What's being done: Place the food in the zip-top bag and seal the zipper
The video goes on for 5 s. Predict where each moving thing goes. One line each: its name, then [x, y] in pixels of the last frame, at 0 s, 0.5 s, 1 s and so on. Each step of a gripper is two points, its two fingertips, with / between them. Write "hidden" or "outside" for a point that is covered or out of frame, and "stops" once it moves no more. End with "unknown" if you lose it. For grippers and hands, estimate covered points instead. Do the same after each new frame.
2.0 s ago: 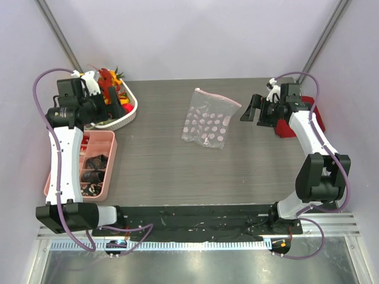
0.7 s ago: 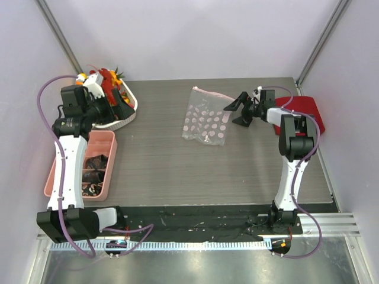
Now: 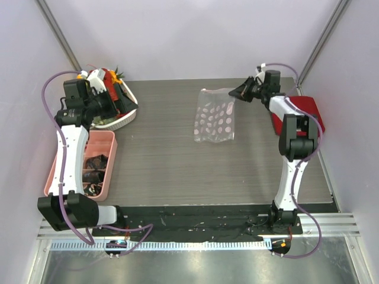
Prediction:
clear zip-top bag with pink dots: [215, 115] [204, 110] [219, 129] [229, 141] [231, 142] [229, 144] [227, 144] [225, 147] [222, 144] [218, 144] [210, 126]
robot's left gripper: [120, 110]/[137, 105] [125, 101]/[140, 95] [145, 136]/[156, 125] [174, 138]/[180, 130] [182, 140]/[184, 135] [188, 140]/[190, 136] [192, 142]/[194, 138] [194, 135]/[194, 135] [193, 135]/[193, 135] [193, 127]/[193, 127] [206, 109]/[206, 109]
robot's right gripper: [229, 94]/[229, 94] [215, 92]/[215, 92] [212, 146]/[212, 146] [216, 158]/[216, 158] [216, 151]/[216, 151] [214, 151]/[214, 151] [212, 151]/[212, 151] [211, 160]/[215, 150] [196, 151]/[203, 134] [202, 142]/[217, 122] [198, 123]/[216, 116]

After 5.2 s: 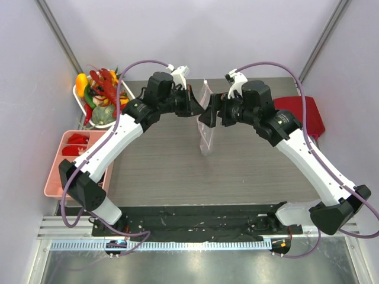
clear zip-top bag with pink dots: [206, 118] [208, 119] [212, 119] [217, 120] [225, 124] [231, 126] stops
robot's left gripper: [204, 111]/[204, 111] [204, 111]/[204, 111] [188, 101]/[188, 101] [182, 105]/[194, 101] [102, 72]/[114, 60] [85, 74]/[92, 65] [86, 78]/[92, 69] [89, 77]/[93, 69] [91, 74]/[94, 68] [94, 75]/[95, 70] [95, 70]/[95, 67]
robot's right gripper: [201, 118]/[218, 114] [214, 113]/[223, 111] [231, 110]/[231, 110] [225, 112]/[225, 112] [222, 114]/[222, 114] [220, 115]/[220, 115] [219, 116]/[219, 116] stops

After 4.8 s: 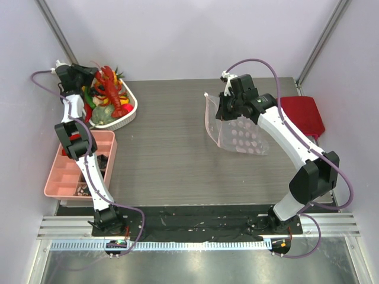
clear zip-top bag with pink dots: [234, 127] [234, 127] [235, 126] [236, 123] [220, 116] [205, 114] [205, 115] [207, 116] [204, 117] [202, 121] [204, 123]
red toy lobster: [110, 89] [113, 86] [114, 82] [106, 73] [116, 56] [146, 53] [175, 48] [190, 60] [191, 58] [190, 76] [191, 76]
robot's left gripper: [95, 72]/[96, 69] [95, 69]/[95, 66] [93, 64]/[93, 61] [82, 52]/[82, 49] [89, 26]/[90, 23] [130, 19]/[132, 16] [161, 4]/[164, 2] [180, 24]/[183, 23] [181, 25]/[185, 23] [179, 42]/[183, 41] [189, 53]/[193, 52]
robot's right gripper: [218, 117]/[218, 117] [218, 117]/[218, 117] [219, 116]/[219, 116] [223, 112]/[223, 112] [216, 99]/[216, 99] [205, 99]/[205, 99] [204, 97]/[204, 97] [202, 95]/[202, 95] [199, 93]/[199, 93] [199, 92]/[199, 92] [199, 97]/[199, 97]

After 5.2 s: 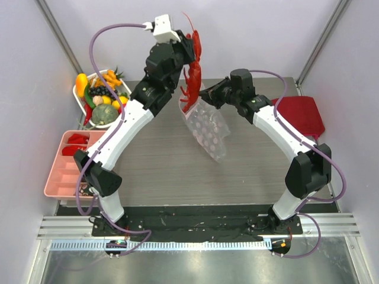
clear zip-top bag with pink dots: [205, 123] [190, 111] [186, 115] [187, 118] [190, 120] [199, 122] [208, 123] [213, 121] [213, 122] [208, 120] [205, 122]
red toy lobster: [192, 73] [188, 83] [190, 82] [189, 95] [187, 101] [188, 101] [192, 108] [196, 117] [196, 114] [191, 112] [188, 115]
robot's left gripper: [187, 40]/[191, 39] [179, 46]/[183, 45] [187, 47]/[191, 46] [191, 60]/[196, 59] [181, 50]/[185, 49] [179, 67]/[183, 67] [152, 60]/[179, 57] [126, 98]/[145, 92] [147, 121]/[154, 114] [159, 119]/[160, 112] [176, 110]/[176, 105]
robot's right gripper: [197, 95]/[197, 95] [195, 88]/[195, 88] [195, 98]/[195, 98] [196, 100]/[196, 100] [194, 98]/[194, 98] [194, 83]/[194, 83] [195, 88]/[195, 88] [195, 90]/[195, 90] [193, 87]/[193, 87] [192, 87]/[192, 87] [187, 90]/[187, 90]

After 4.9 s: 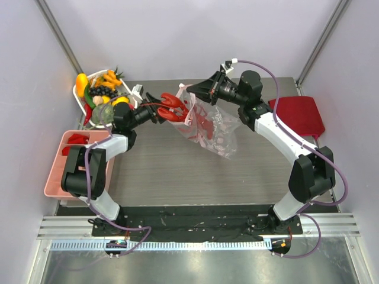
clear zip-top bag with pink dots: [205, 122] [201, 120] [203, 120] [194, 117] [187, 124] [196, 140] [201, 147] [202, 147] [200, 145] [196, 139] [199, 138]
red toy lobster: [188, 115] [185, 114] [185, 116] [185, 115] [186, 127] [197, 142] [203, 152] [205, 152] [204, 150] [197, 145] [201, 143]
robot's left gripper: [175, 110]/[175, 105] [169, 112]/[169, 107] [169, 113]/[169, 109] [174, 110]/[174, 110] [176, 99]/[176, 99] [177, 116]/[177, 116] [170, 139]/[171, 139] [185, 145]/[185, 145] [167, 127]/[169, 128] [116, 89]/[132, 85] [90, 85]/[104, 81]
robot's right gripper: [187, 90]/[187, 90] [187, 89]/[187, 89] [186, 90]/[186, 90] [186, 92]/[186, 92] [199, 99]/[199, 99] [205, 108]/[205, 108] [205, 122]/[205, 122] [196, 126]/[196, 126] [196, 120]/[196, 120] [199, 113]/[199, 113] [200, 112]/[200, 112]

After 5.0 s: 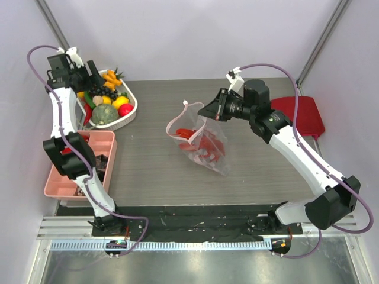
clear zip-top bag with pink dots: [199, 138] [200, 137] [201, 137] [203, 138] [204, 137] [195, 132] [200, 133] [203, 136] [206, 138] [208, 139] [210, 140]
red toy lobster: [201, 143] [203, 143] [204, 143] [206, 143] [207, 141] [197, 136] [200, 136] [203, 139] [207, 142] [209, 143] [212, 144]
small beige garlic bulb: [98, 100] [98, 100] hidden hidden [152, 79] hidden [221, 137] [225, 138] [228, 139] [230, 140] [233, 141]
robot's left gripper: [90, 85]/[104, 81] [90, 95]/[103, 91] [95, 104]/[105, 101] [92, 90]/[99, 88] [166, 91]/[172, 93] [192, 111]/[201, 113] [146, 79]/[158, 76] [103, 72]/[120, 70] [97, 84]/[114, 92] [100, 87]/[111, 101] [105, 86]/[113, 98]
robot's right gripper: [200, 112]/[200, 112] [199, 111]/[199, 111] [200, 111]/[200, 111] [199, 112]/[199, 112] [200, 111]/[200, 111] [196, 106]/[196, 106] [201, 102]/[201, 102] [202, 105]/[202, 105] [203, 107]/[203, 107] stops

